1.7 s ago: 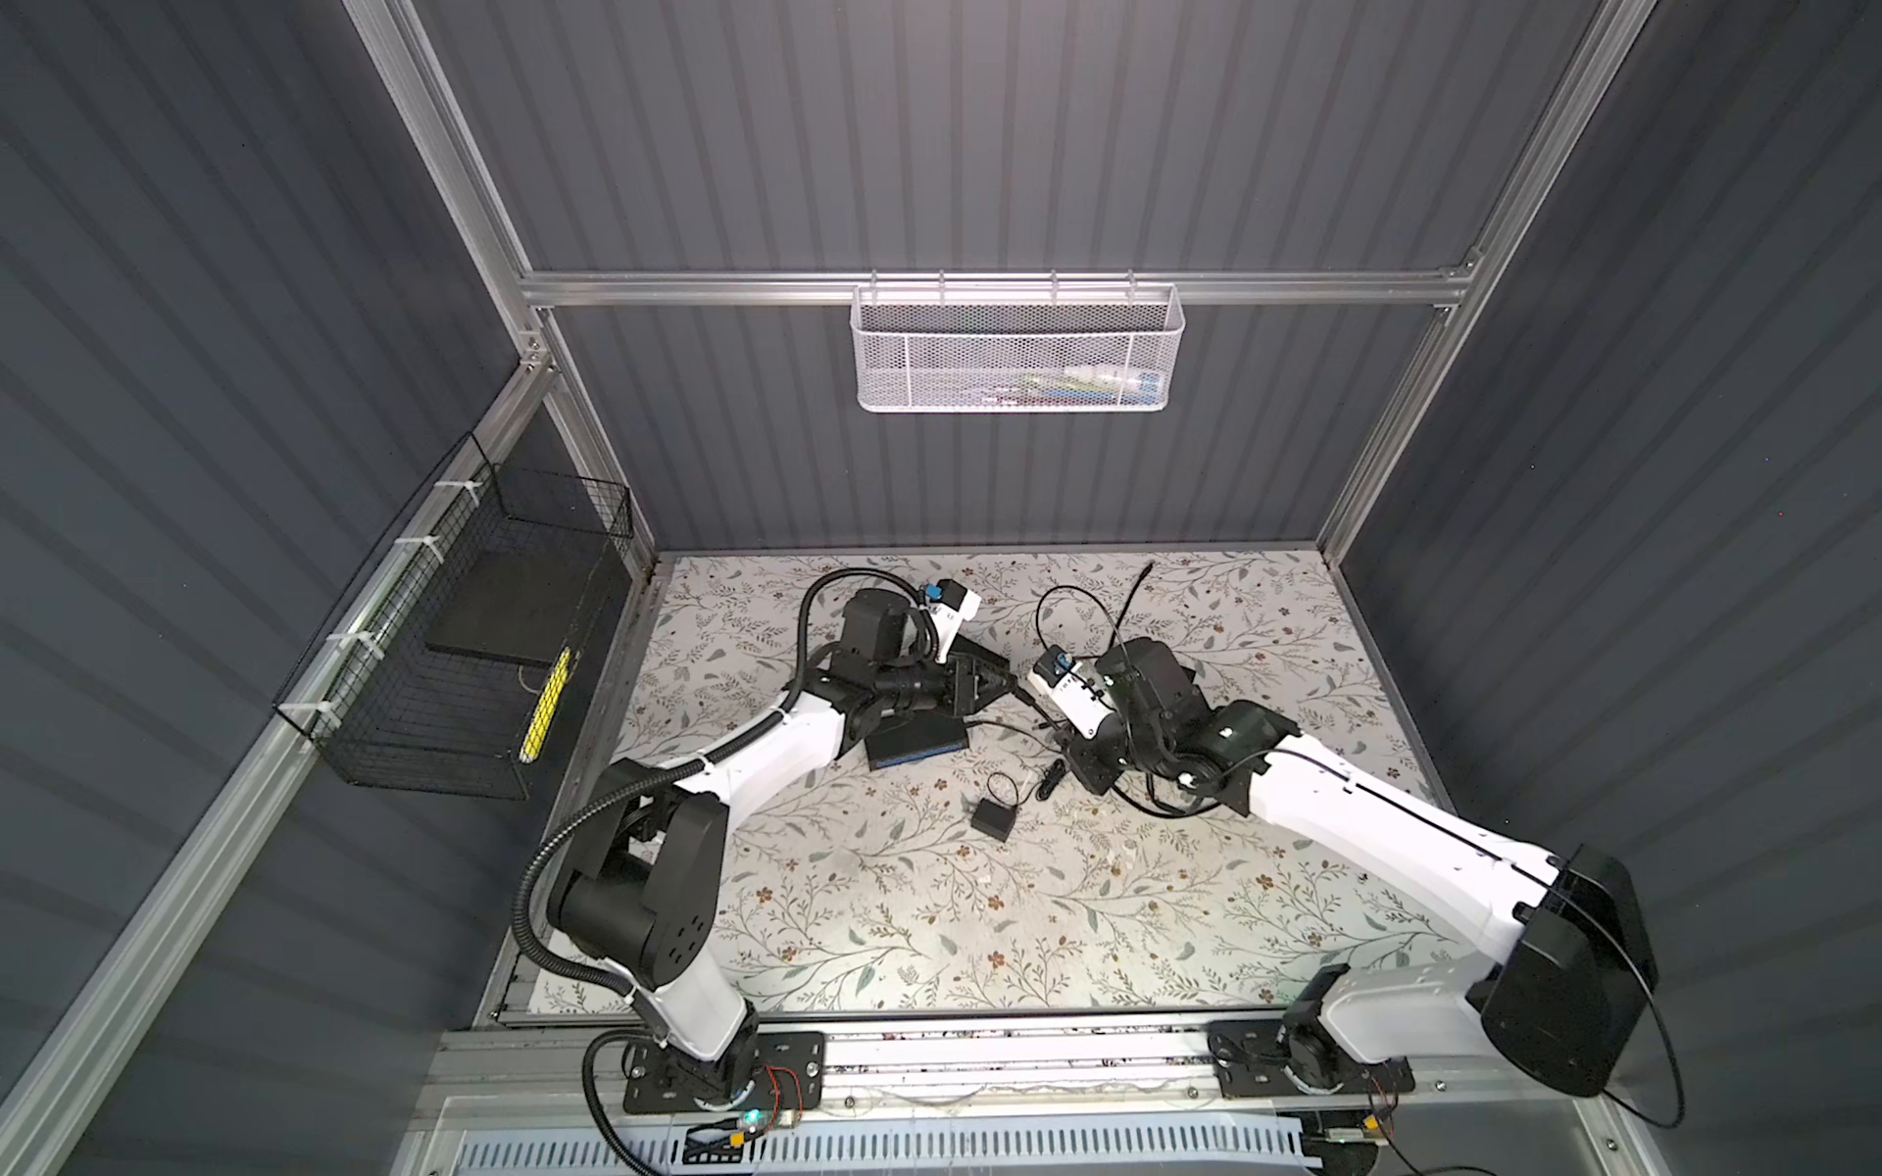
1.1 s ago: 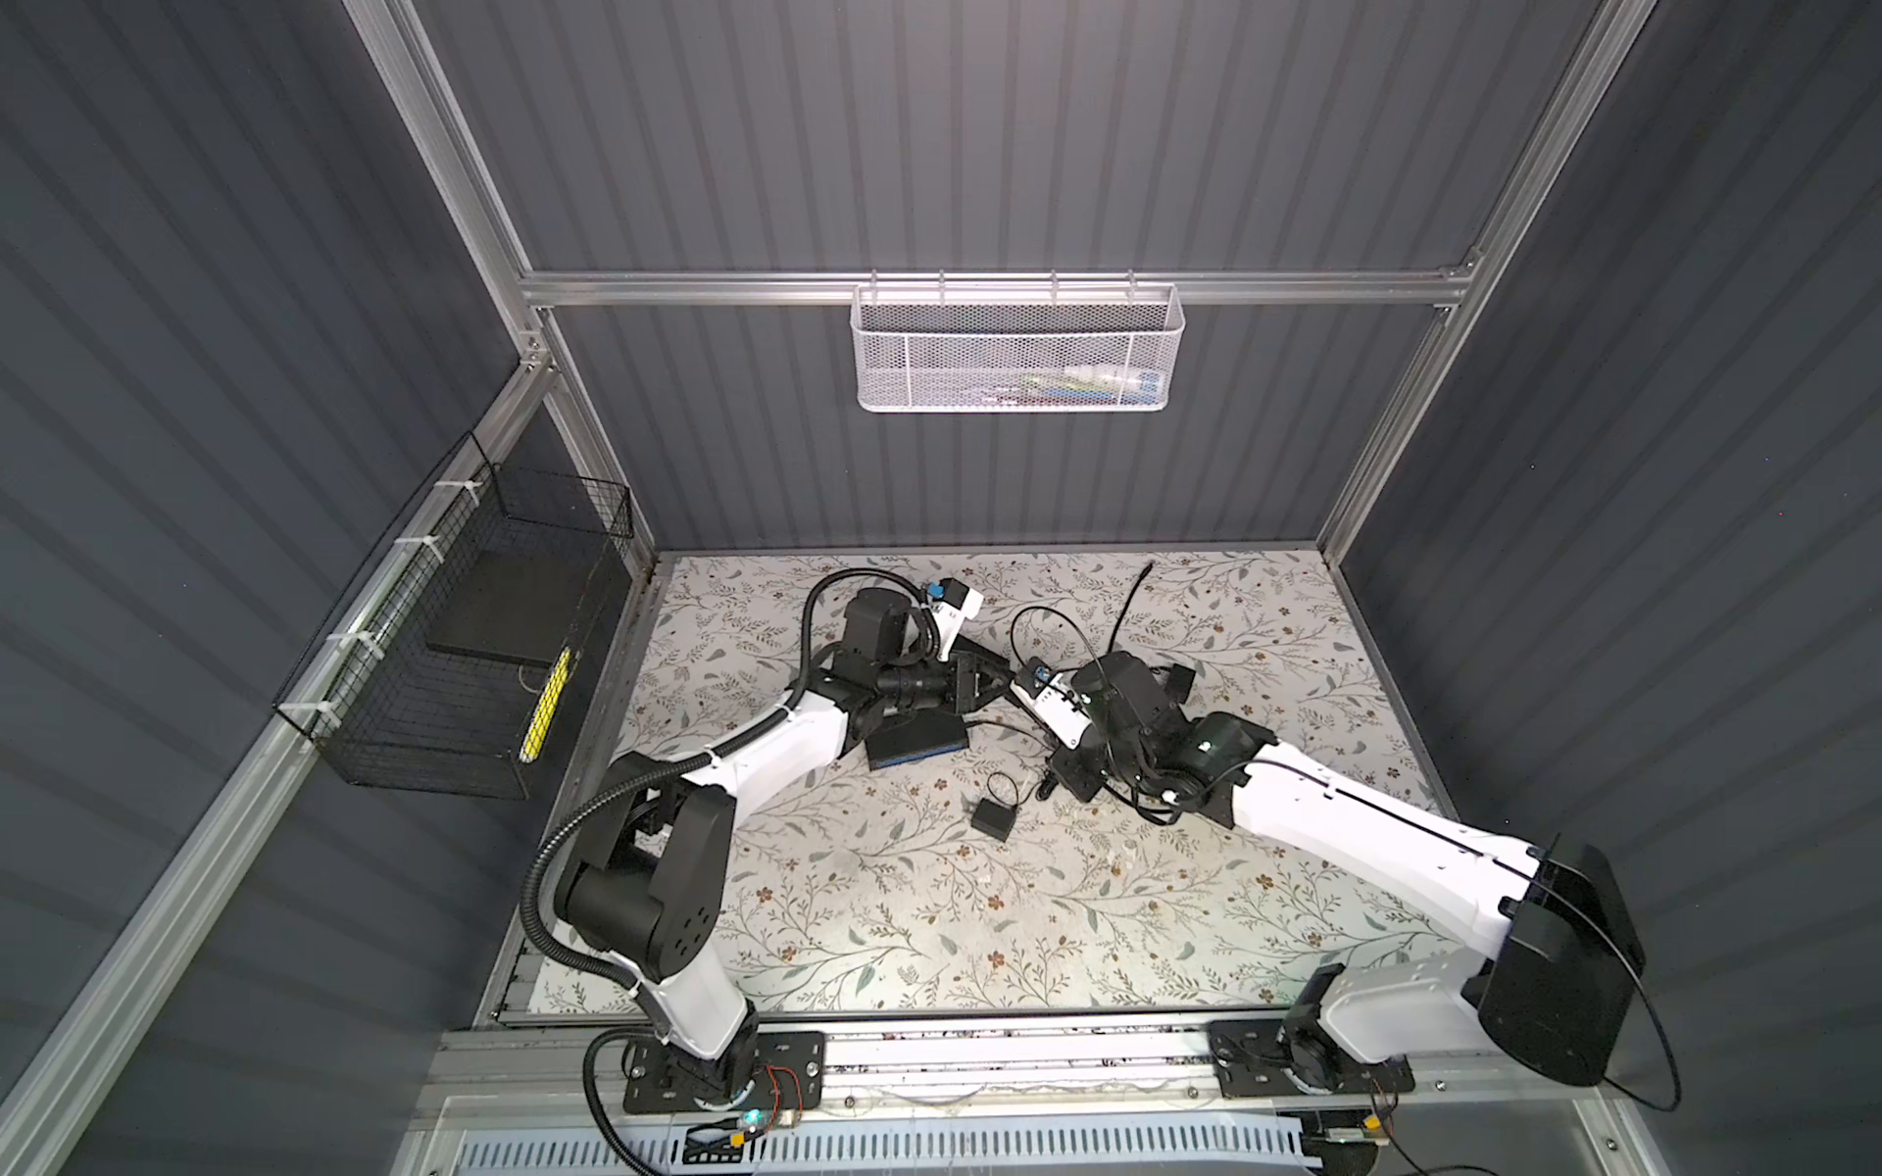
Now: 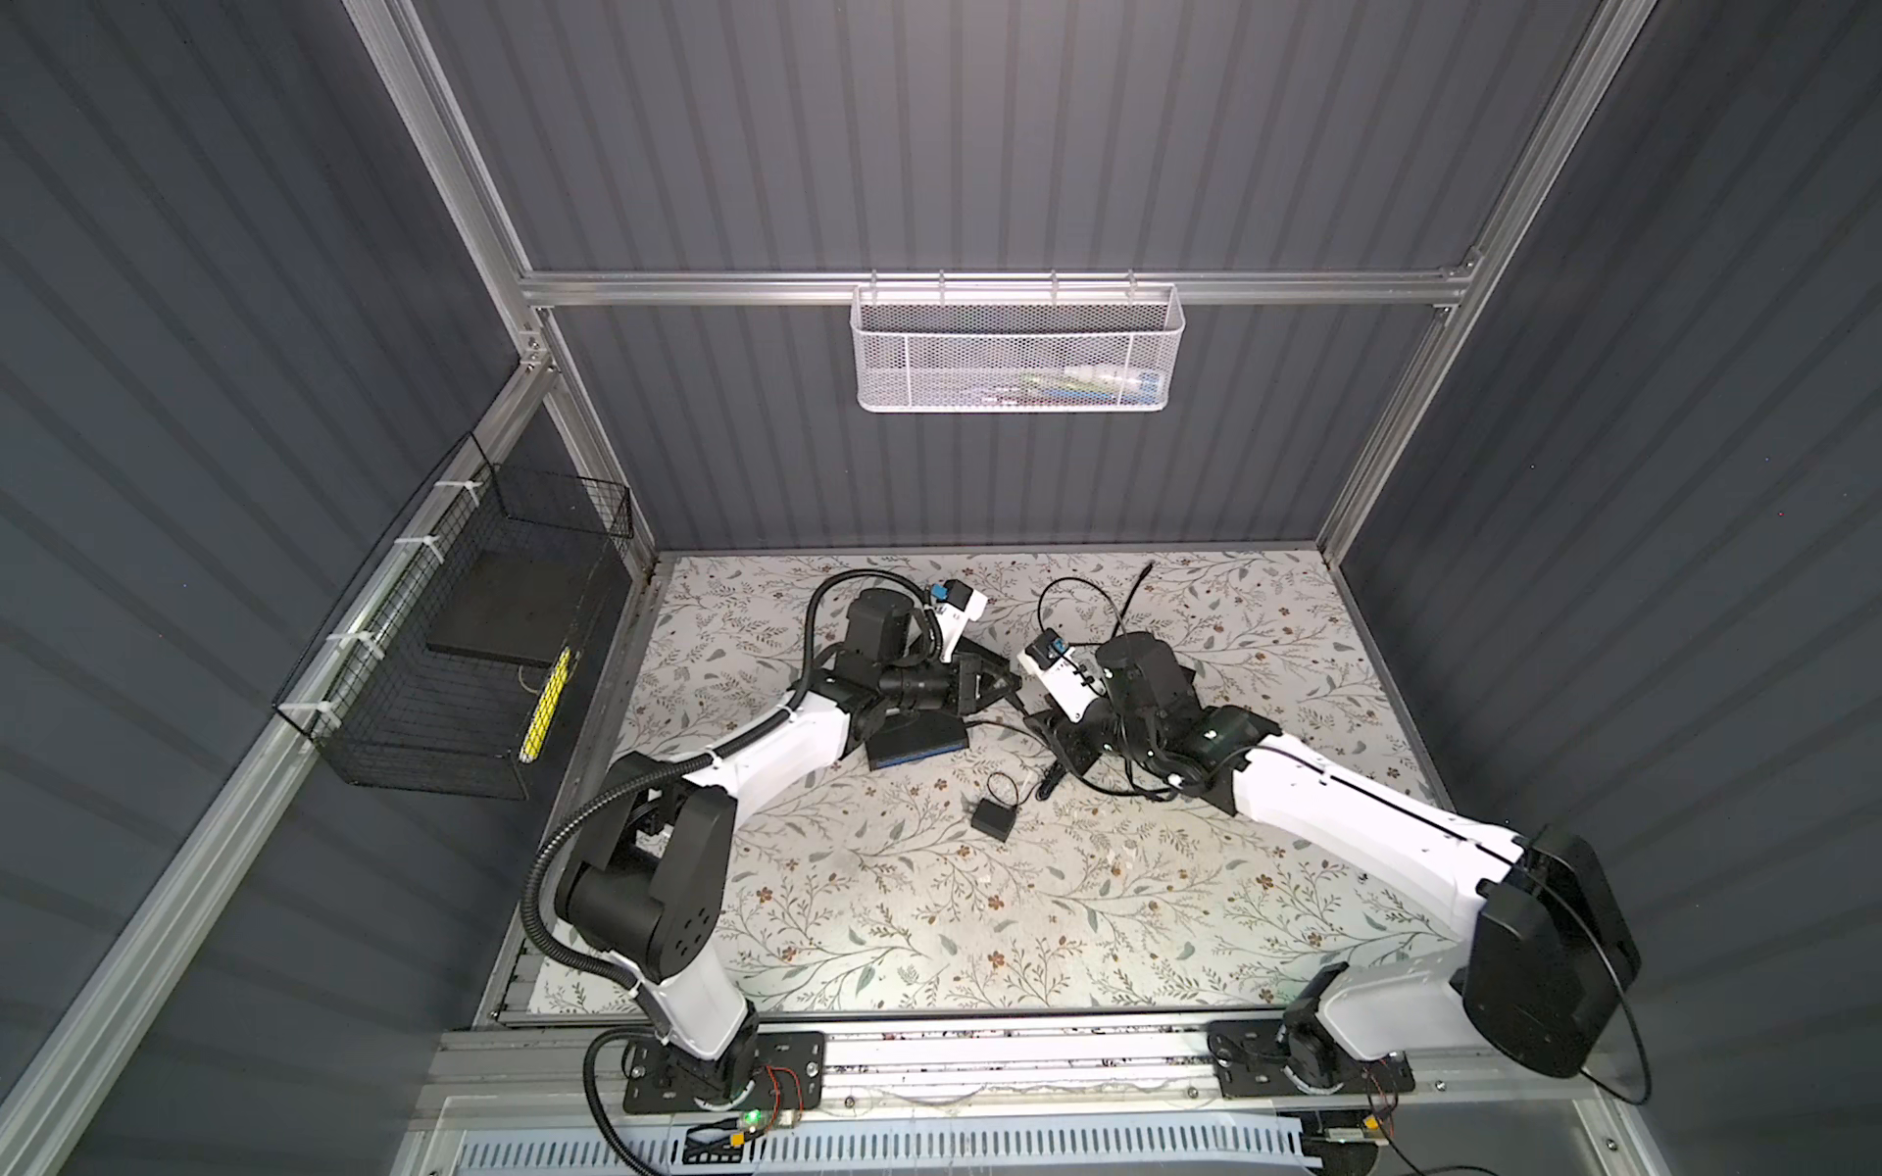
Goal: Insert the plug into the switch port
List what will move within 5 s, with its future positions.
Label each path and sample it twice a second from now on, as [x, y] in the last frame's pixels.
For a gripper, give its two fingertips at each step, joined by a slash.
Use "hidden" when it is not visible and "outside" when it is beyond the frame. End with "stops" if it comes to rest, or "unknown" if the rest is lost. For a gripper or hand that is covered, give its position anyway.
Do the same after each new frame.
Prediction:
black ethernet cable with plug: [1132, 735] [1129, 732] [1126, 729] [1126, 731] [1126, 734] [1123, 749] [1119, 773] [1126, 773] [1143, 759] [1134, 756] [1119, 755]
small black power adapter: [994, 817] [994, 817] [994, 817] [994, 817] [994, 817] [994, 817] [994, 817] hidden hidden hidden [1079, 761]
left gripper: [1020, 679]/[1015, 694] [1019, 679]/[1013, 694] [1017, 679]/[1012, 694] [1016, 677]/[1010, 692] [946, 643]/[931, 668] [886, 650]/[870, 677] [860, 661]/[849, 687] [848, 649]/[836, 675] [856, 663]/[842, 687] [881, 673]/[866, 695] [907, 681]/[892, 702]
right gripper: [1035, 726]/[1050, 747] [1027, 720]/[1042, 740] [1020, 714]/[1035, 735] [1020, 714]/[1035, 735] [1020, 727]/[1035, 747] [976, 769]/[998, 794] [942, 821]/[965, 845] [978, 801]/[994, 822] [1017, 779]/[1034, 799] [995, 776]/[1012, 797] [965, 775]/[980, 795]

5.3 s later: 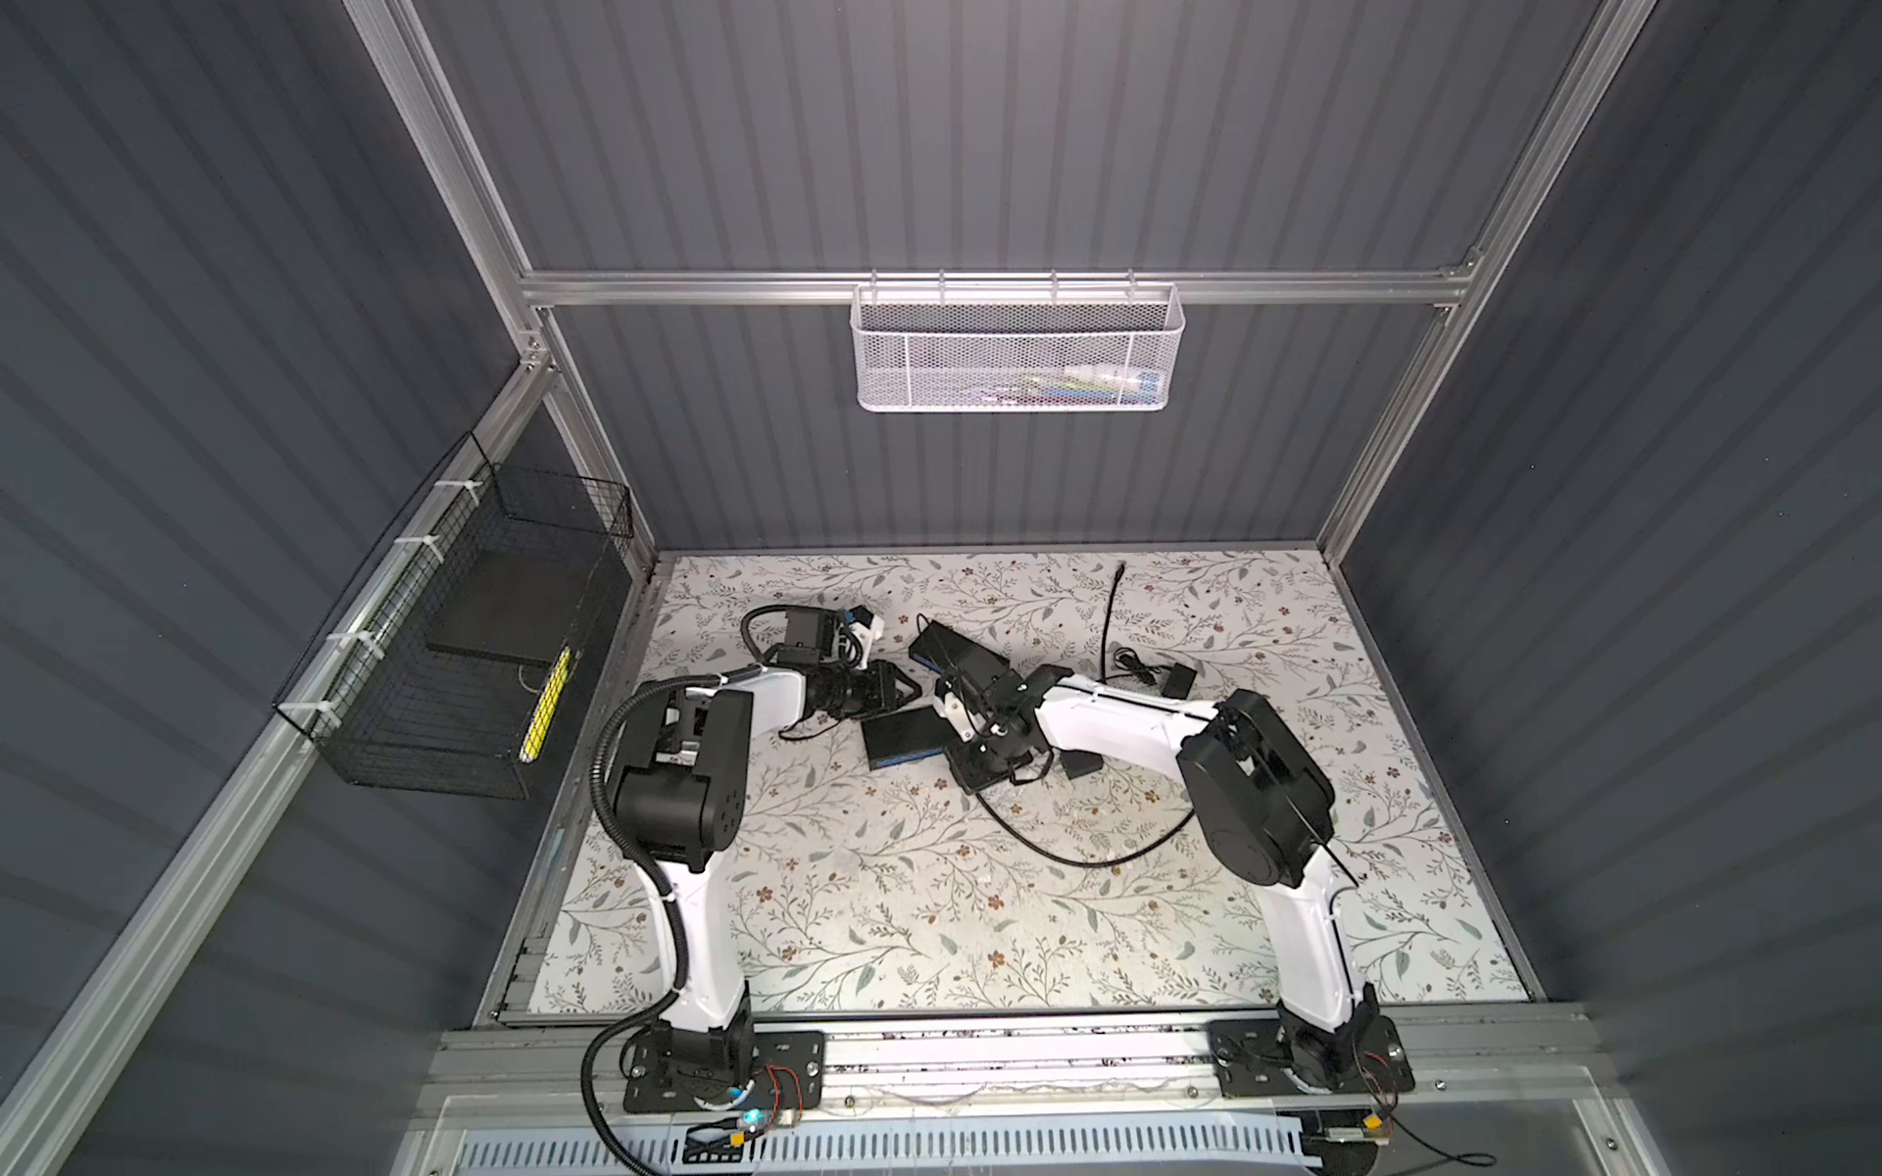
right gripper: [959, 770]/[973, 788] [956, 768]/[971, 785] [955, 764]/[970, 782] [954, 759]/[970, 777] [953, 756]/[970, 773] [958, 754]/[975, 772] [962, 752]/[980, 770] [966, 750]/[983, 767] [970, 750]/[988, 767] stops

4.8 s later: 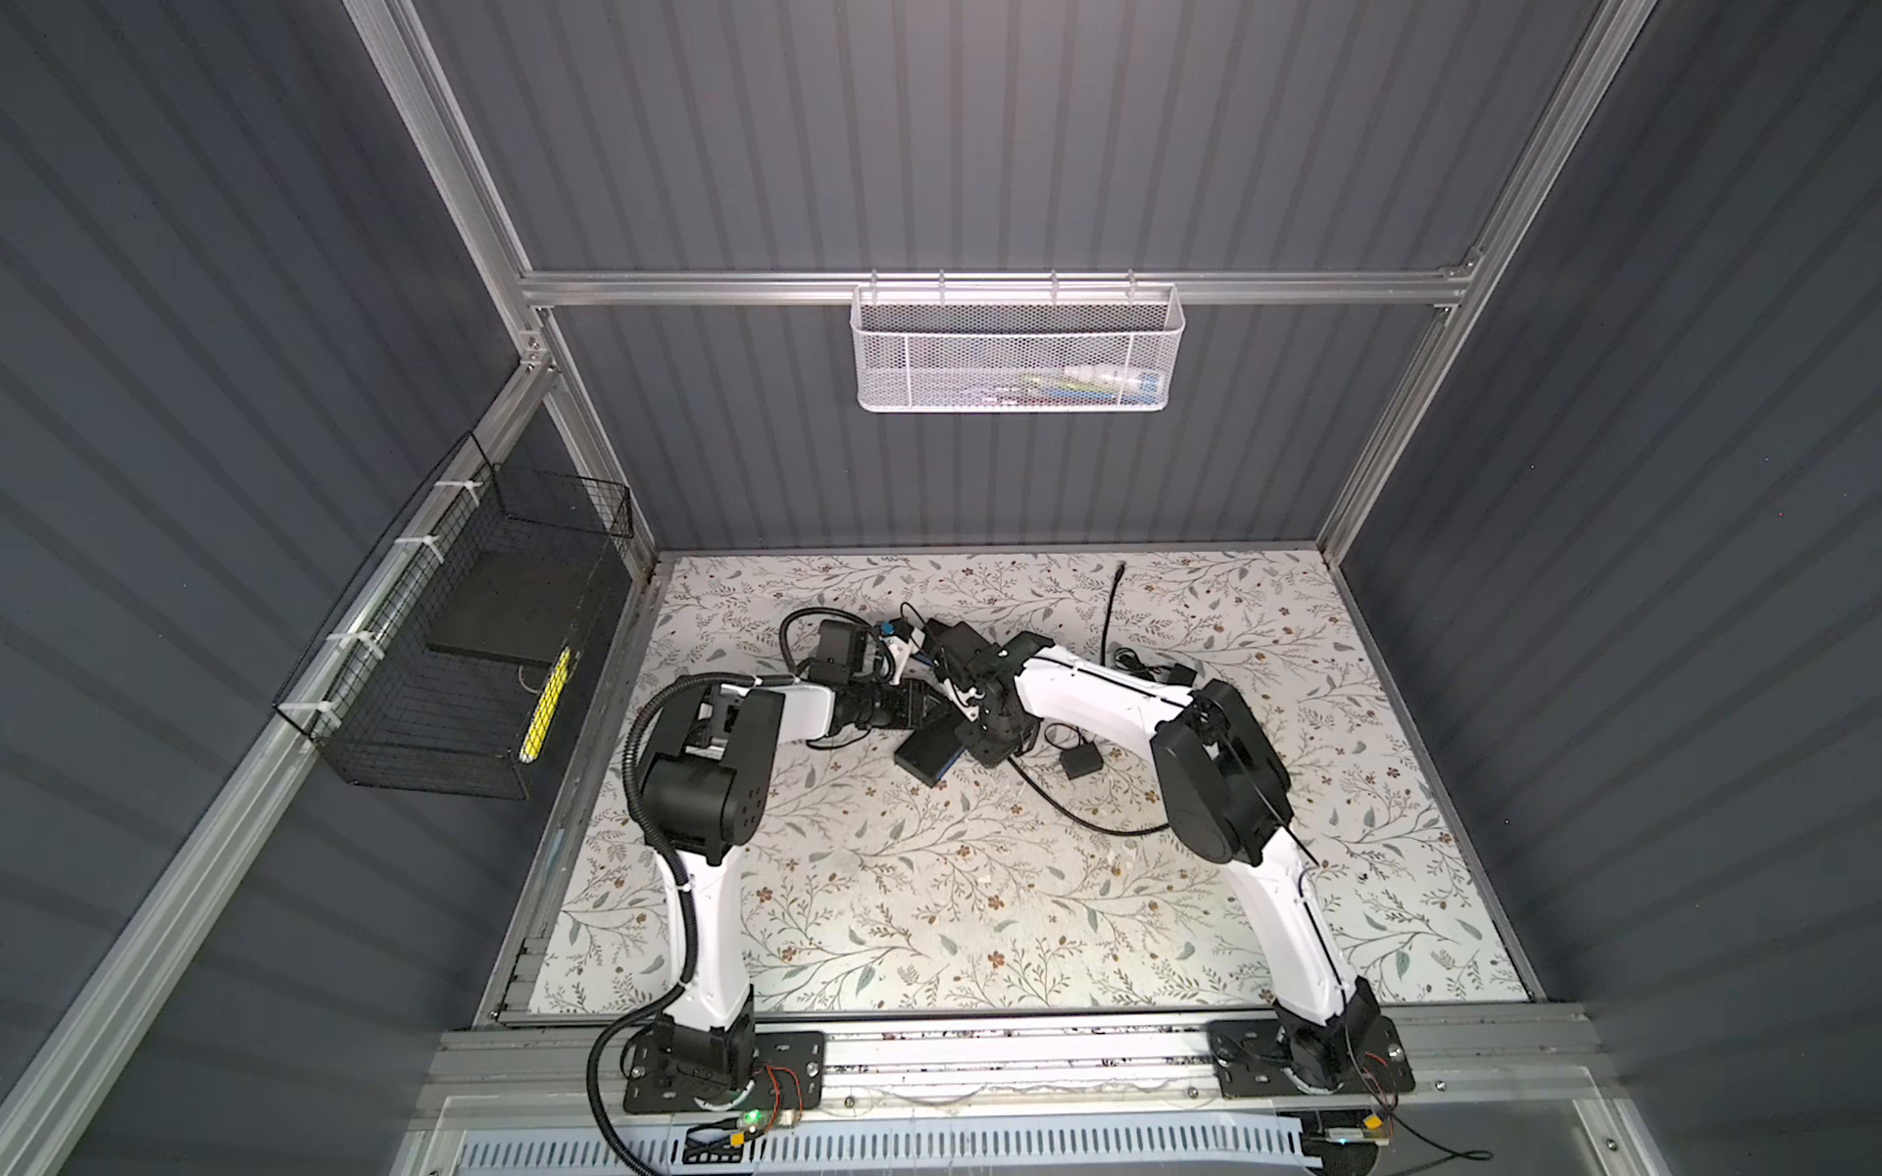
black network switch: [935, 744] [941, 746] [946, 748] [952, 750] [954, 748] [957, 747] [959, 747] [960, 746] [963, 744] stops

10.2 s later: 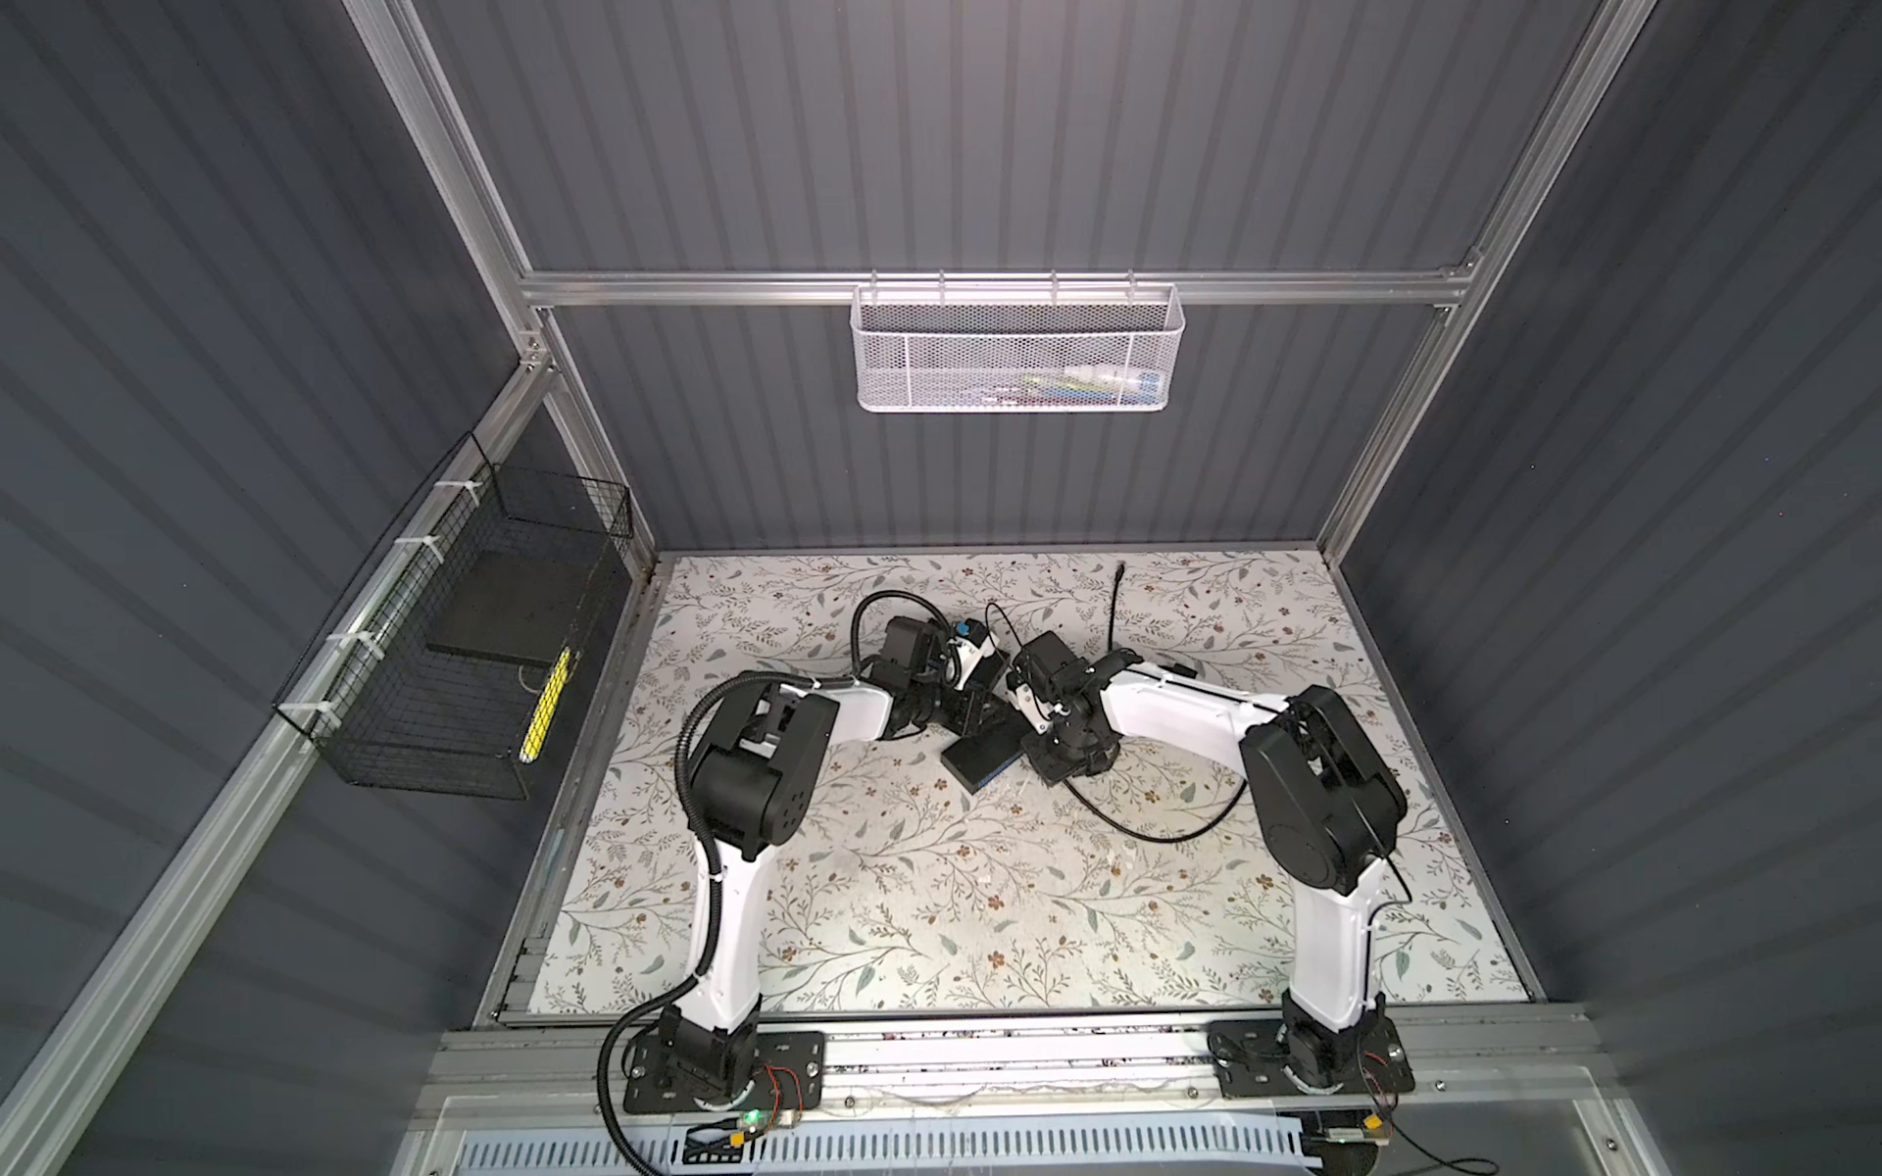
black network switch: [988, 750] [988, 747] [988, 746] [985, 744] [986, 737] [991, 744] [991, 744] [991, 744] [982, 749] [907, 734] [806, 714]
black ethernet cable with plug: [1144, 738] [1144, 738] [1144, 737] [1144, 735] [1144, 730] [1144, 735] [1144, 735] [1144, 735] [1140, 741] [1089, 735] [1002, 720]
small black power adapter: [1079, 761] [1079, 761] [1079, 761] [1079, 761] [1079, 761] [1079, 761] [1079, 761] [1079, 761] [1079, 761] [1060, 750] [970, 714]
left gripper: [1000, 706]/[973, 729] [1000, 703]/[973, 729] [1000, 703]/[973, 729] [1000, 703]/[973, 726] [985, 706]/[962, 735] [987, 719]/[965, 747] [997, 724]/[970, 748] [1012, 726]/[984, 751] [1003, 730]/[973, 758] [931, 714]/[903, 748] [832, 701]/[806, 735]
right gripper: [1038, 764]/[1056, 782] [1036, 762]/[1053, 780] [1035, 760]/[1052, 776] [1032, 756]/[1050, 773] [1034, 749]/[1052, 767] [1050, 744]/[1067, 766] [1074, 735]/[1088, 762] stops

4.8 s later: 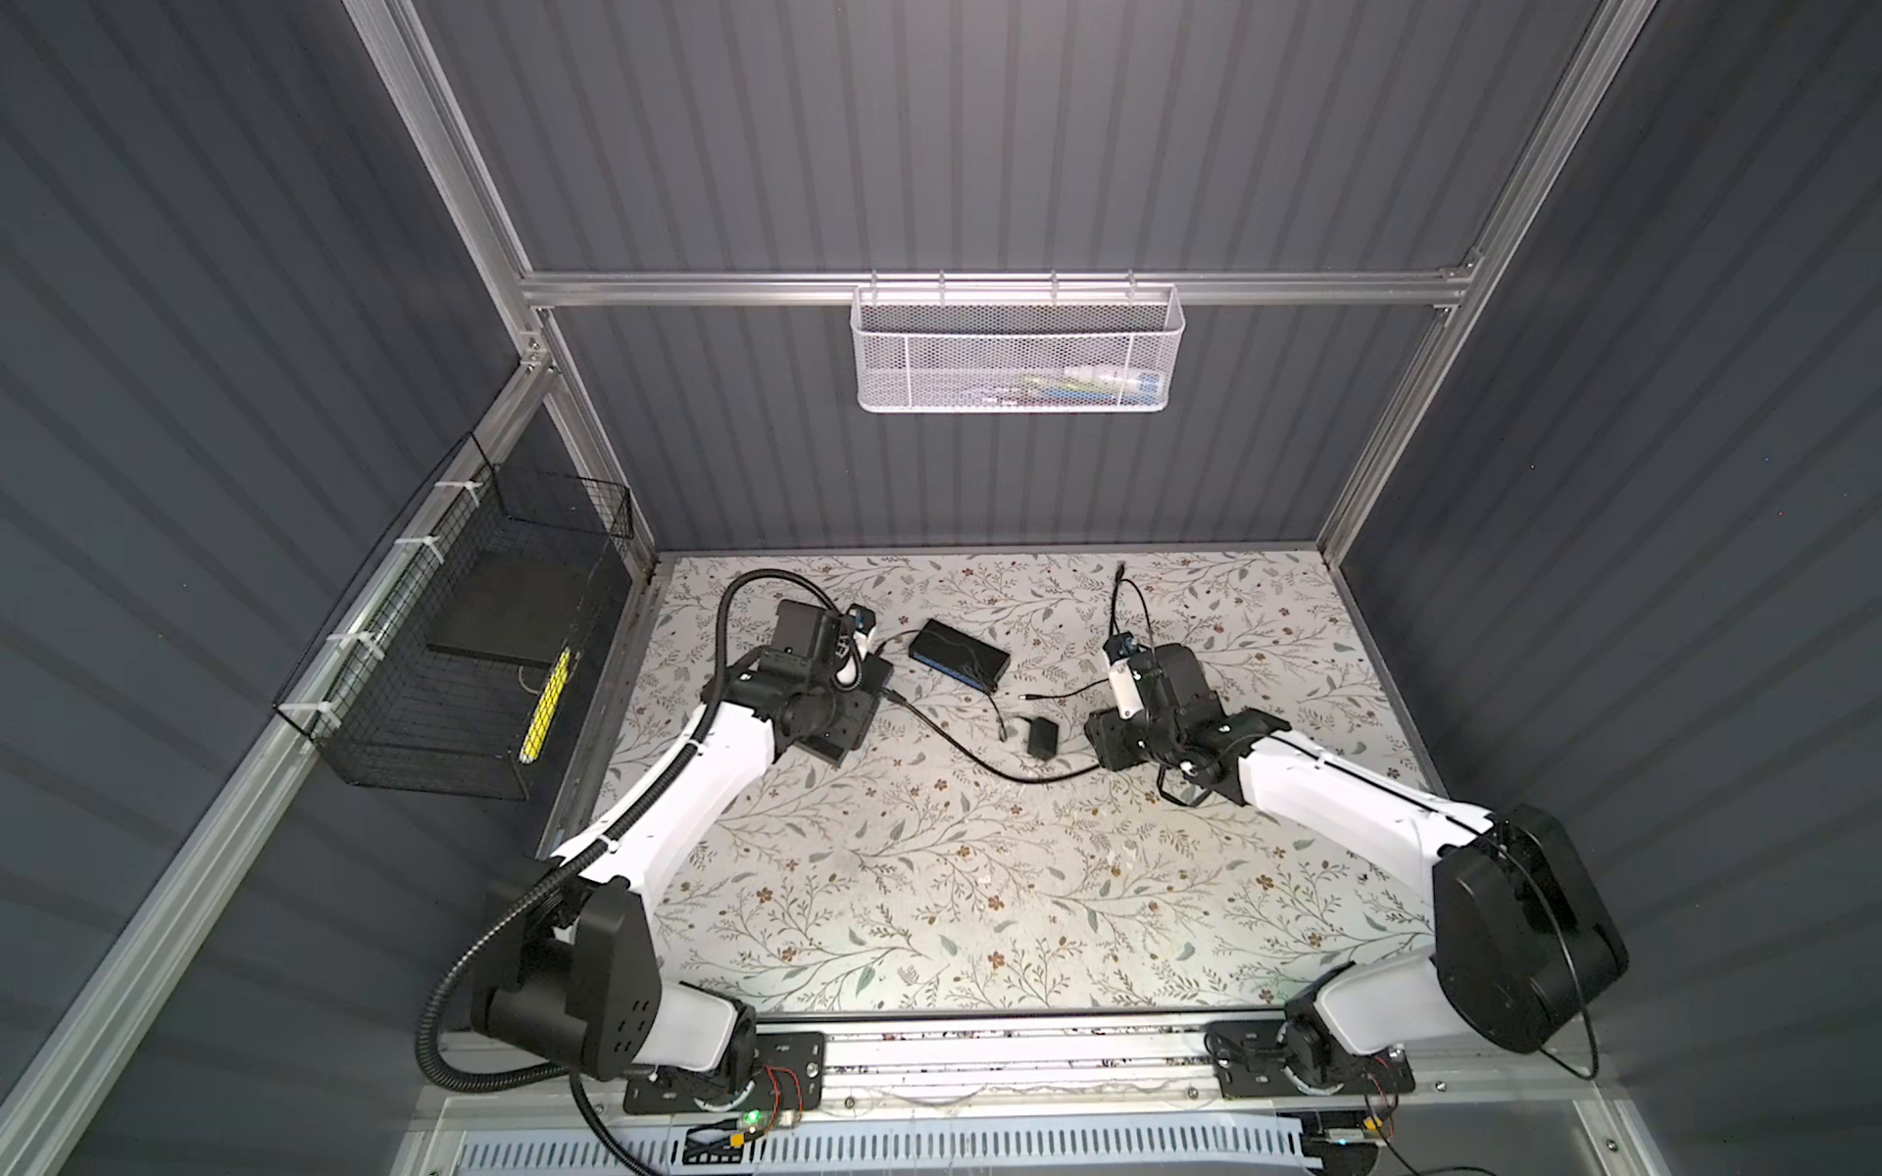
black network switch: [838, 714] [757, 714] [753, 698] [725, 682] [712, 720] [729, 785] [738, 814] stops
black ethernet cable with plug: [1041, 726] [943, 711] [930, 692] [876, 653] [826, 641] [847, 679] stops
small black power adapter: [1041, 738] [864, 679] [810, 667] [806, 667] [797, 673] [797, 673] [797, 673] hidden hidden hidden hidden
left gripper: [867, 697]/[841, 735] [779, 707]/[753, 735] [773, 699]/[742, 723] [748, 685]/[718, 709] [738, 726]/[709, 747] [753, 788]/[723, 808] [773, 800]/[744, 826] [796, 758]/[777, 789] [818, 715]/[811, 752] [841, 673]/[844, 714] [916, 673]/[910, 714]
right gripper: [1088, 729]/[1103, 764] [1083, 732]/[1100, 767] [1085, 730]/[1100, 763] [1078, 722]/[1093, 754] [1062, 723]/[1079, 756] [1062, 723]/[1076, 756] [1062, 723]/[1076, 759] [1077, 709]/[1089, 744] [1093, 694]/[1102, 729] [1109, 679]/[1115, 714] [1040, 693]/[1059, 717]

